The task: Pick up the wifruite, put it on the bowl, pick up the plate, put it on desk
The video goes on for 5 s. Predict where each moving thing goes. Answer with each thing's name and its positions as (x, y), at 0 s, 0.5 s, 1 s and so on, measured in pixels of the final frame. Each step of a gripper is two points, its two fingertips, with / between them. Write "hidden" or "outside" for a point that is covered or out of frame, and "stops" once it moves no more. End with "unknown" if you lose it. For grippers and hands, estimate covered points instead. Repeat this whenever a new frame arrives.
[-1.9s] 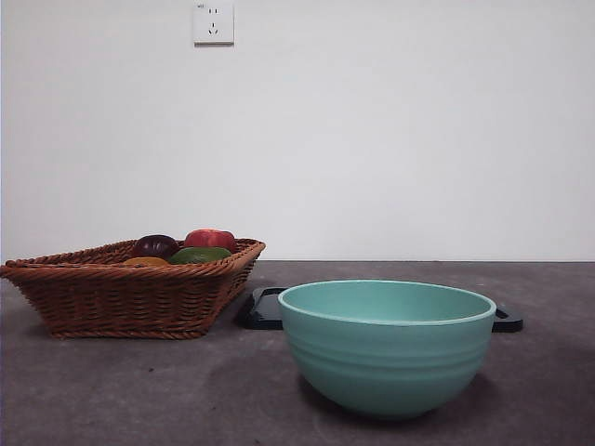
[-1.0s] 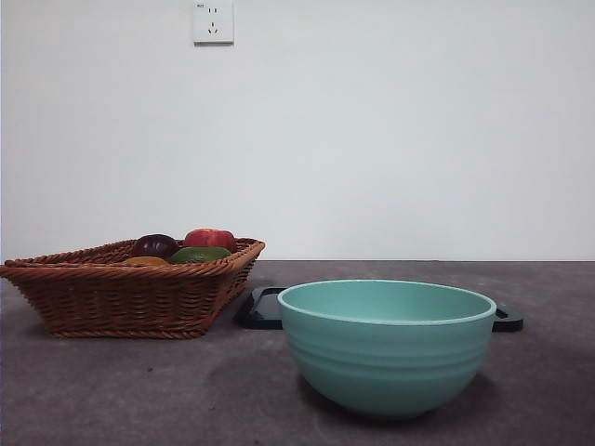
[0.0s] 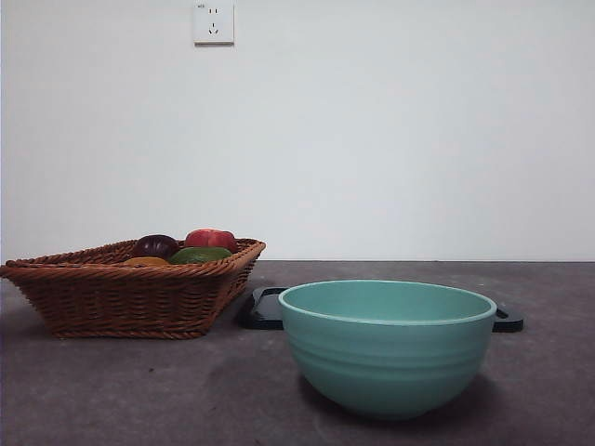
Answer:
orange-brown kiwifruit: (144, 282) (144, 282) (144, 282) (144, 282) (144, 282) (144, 282) (144, 282) (144, 282) (144, 282) (140, 282) (136, 243)
left gripper: outside outside outside outside outside outside outside (65, 218)/(155, 206) (103, 258)/(185, 253) (114, 277)/(173, 273) (114, 242)/(168, 244)

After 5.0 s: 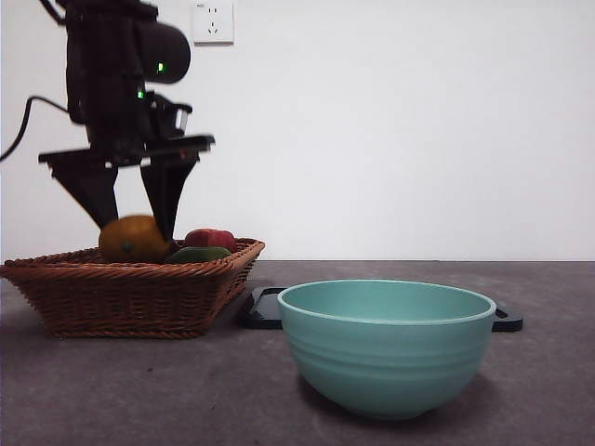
orange-brown kiwifruit: (136, 241) (147, 121) (272, 74) (356, 216) (375, 318) (372, 332) (376, 343) stops
left gripper: (113, 240)/(168, 242) (118, 113)/(187, 122) (230, 75)/(324, 68) (318, 215)/(411, 214) (339, 313)/(428, 317) (336, 327)/(423, 332) (329, 269)/(462, 271) (331, 129)/(456, 116) outside outside outside

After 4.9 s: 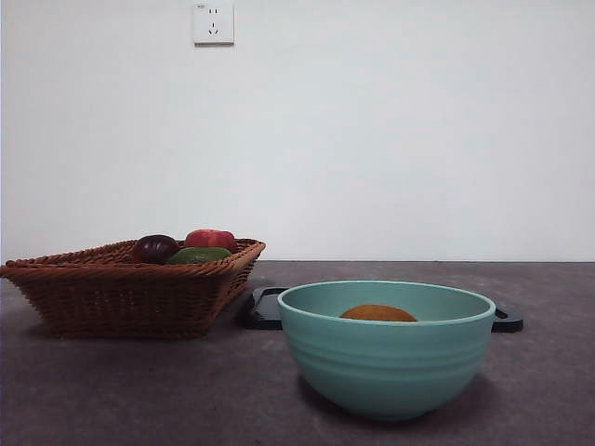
orange-brown kiwifruit: (377, 345) (377, 345) (377, 345) (377, 345) (377, 345) (377, 344) (353, 293) hidden (363, 276) hidden hidden
teal bowl: (386, 346) (386, 346) (386, 346) (386, 346) (386, 346) (385, 345) (359, 292) (353, 217) (361, 265) (363, 282) (363, 282)
right gripper: outside outside outside (462, 226)/(552, 256) (427, 304)/(507, 318) (436, 326)/(451, 327) (412, 273)/(423, 272) (399, 203)/(406, 203) (401, 253)/(409, 252) (391, 221)/(459, 228) (436, 11)/(509, 44)

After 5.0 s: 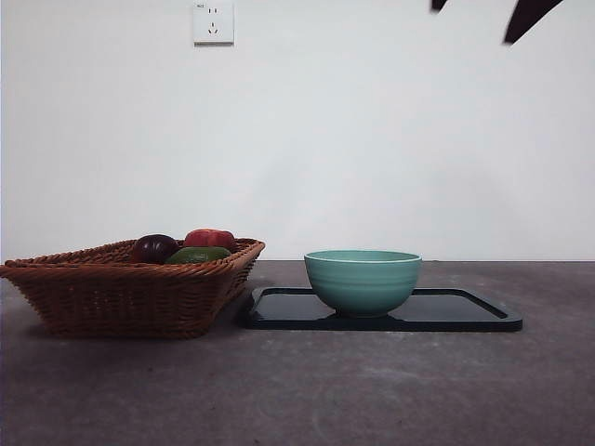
orange-brown kiwifruit: hidden hidden hidden hidden hidden hidden hidden hidden hidden (343, 214) (286, 84)
left gripper: outside outside outside outside outside (301, 184)/(379, 174) (323, 236)/(395, 237) (328, 258)/(392, 260) (334, 276)/(385, 278) (327, 230)/(373, 234) (263, 85)/(317, 87)

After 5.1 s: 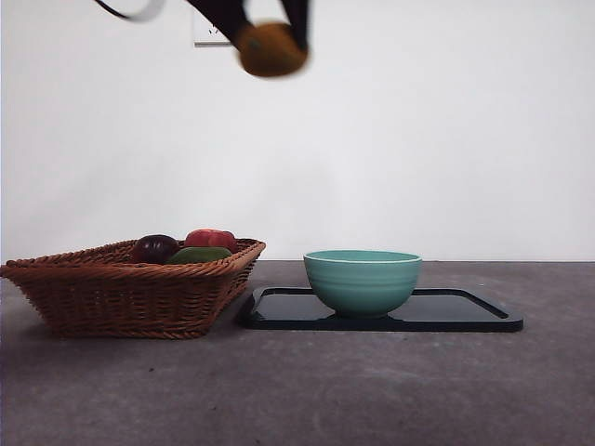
orange-brown kiwifruit: (271, 50) (89, 78) (123, 187) (130, 260) (136, 281) stops
left gripper: (247, 50)/(303, 52) (52, 68)/(128, 87) (95, 190)/(160, 192) (106, 262)/(164, 264) (110, 279)/(168, 278) (102, 276)/(185, 273) (102, 148)/(189, 133) outside outside outside outside

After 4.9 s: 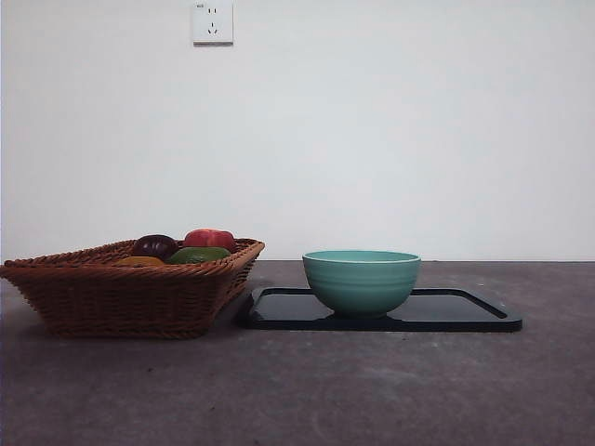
teal bowl: (362, 282) (362, 282) (362, 282) (362, 282) (366, 281) (395, 162) (410, 149) (403, 274) (401, 341) (403, 351) (403, 351)
right gripper: outside (472, 30)/(565, 94) (390, 181)/(474, 202) (392, 253)/(449, 261) (407, 274)/(421, 276) (446, 158)/(454, 159) (467, 139)/(478, 139) (458, 258)/(469, 257) (444, 323)/(467, 321) (431, 244)/(495, 262) outside

